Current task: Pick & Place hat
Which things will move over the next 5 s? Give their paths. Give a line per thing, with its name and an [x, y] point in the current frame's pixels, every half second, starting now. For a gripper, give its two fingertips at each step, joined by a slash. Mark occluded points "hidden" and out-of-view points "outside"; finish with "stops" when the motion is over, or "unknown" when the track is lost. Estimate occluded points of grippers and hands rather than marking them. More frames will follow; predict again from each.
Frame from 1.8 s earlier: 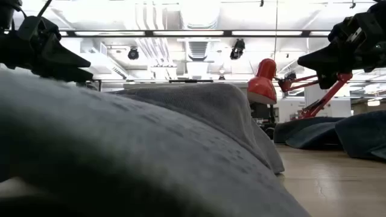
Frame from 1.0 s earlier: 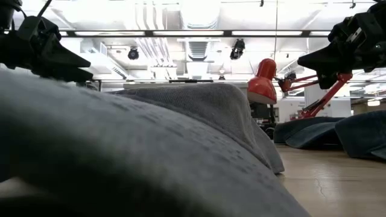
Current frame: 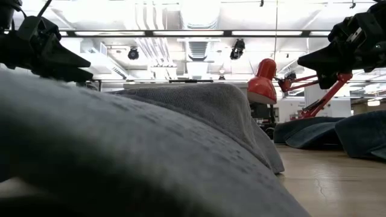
robot's left gripper: [91, 79]/[90, 70] [91, 79]/[90, 70] [91, 79]/[90, 70] [91, 79]/[90, 70] [95, 66]/[93, 53] [96, 54]/[93, 39] [99, 44]/[97, 33] [96, 60]/[98, 46] [97, 60]/[100, 46] [95, 62]/[100, 49] [79, 86]/[88, 76]

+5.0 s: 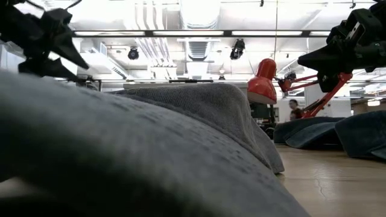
robot's left gripper: [79, 86]/[88, 76] [65, 95]/[76, 87] [51, 83]/[66, 82] [51, 88]/[68, 89] [56, 89]/[74, 89] [52, 95]/[79, 94] [46, 107]/[74, 109] [51, 115]/[79, 118] [53, 127]/[78, 133] [58, 136]/[66, 138] [52, 127]/[52, 127]

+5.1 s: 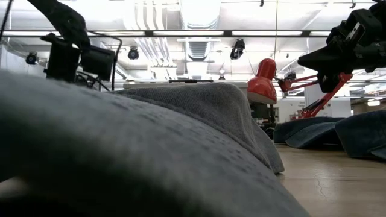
gray baseball cap: hidden hidden [48, 75] [75, 45] [111, 29] [136, 31] [143, 31] [156, 33] [165, 30] [170, 26] [174, 22]
robot's left gripper: [52, 124]/[53, 124] [50, 100]/[50, 100] [60, 77]/[60, 77] [72, 41]/[72, 41] [113, 26]/[113, 26] [130, 31]/[130, 31] [136, 27]/[136, 27] [147, 31]/[147, 31] [155, 26]/[155, 26] [161, 16]/[161, 16] [165, 8]/[165, 8]
robot's right gripper: [299, 61]/[299, 62] [299, 60]/[299, 61] [299, 59]/[299, 61] [301, 45]/[300, 46] [289, 19]/[288, 23] outside/[241, 11] outside/[208, 3] outside/[193, 5] [190, 6]/[191, 16] [193, 17]/[195, 24] [191, 13]/[191, 18]

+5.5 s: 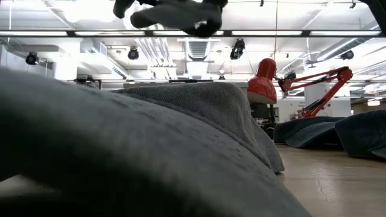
gray baseball cap: [178, 18] [205, 41] [214, 35] [216, 35] [226, 43] [224, 46] [221, 57] [218, 63] [215, 68] stops
robot's left gripper: [165, 7]/[166, 6] outside outside outside [163, 9]/[169, 0] stops
robot's right gripper: [196, 18]/[196, 18] [201, 19]/[201, 20] [212, 8]/[211, 8] [222, 14]/[222, 14] [227, 21]/[227, 21] [226, 26]/[226, 26] [219, 44]/[219, 44] [209, 45]/[209, 45] [207, 61]/[206, 61] [208, 62]/[208, 62] [211, 65]/[211, 65]

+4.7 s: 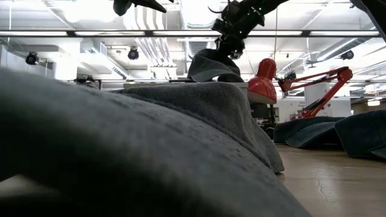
gray baseball cap: [215, 68] [216, 71] [217, 73] [217, 74] stops
robot's left gripper: [163, 8]/outside [163, 8]/outside [163, 8]/outside [163, 8]/outside [163, 8]/outside [163, 10]/[169, 2] [147, 20]/[154, 12] [132, 18]/[138, 12] [117, 20]/[122, 12] [102, 26]/[106, 18] [69, 53]/[70, 48]
robot's right gripper: [210, 62]/[210, 62] [213, 66]/[213, 66] [219, 71]/[218, 71] [225, 72]/[224, 73] [234, 66]/[232, 66] [240, 44]/[238, 46] [243, 18]/[238, 25] outside/[237, 0] outside outside outside

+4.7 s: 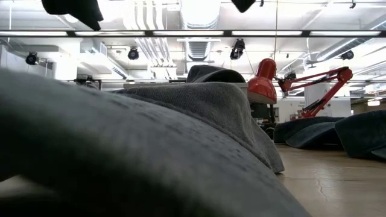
gray baseball cap: hidden hidden hidden hidden hidden hidden hidden hidden [37, 76] [70, 42] [107, 29]
robot's left gripper: [98, 30]/[101, 22] [50, 67]/[52, 64] outside/[1, 78] outside outside outside outside outside [38, 36]/[39, 34] outside outside

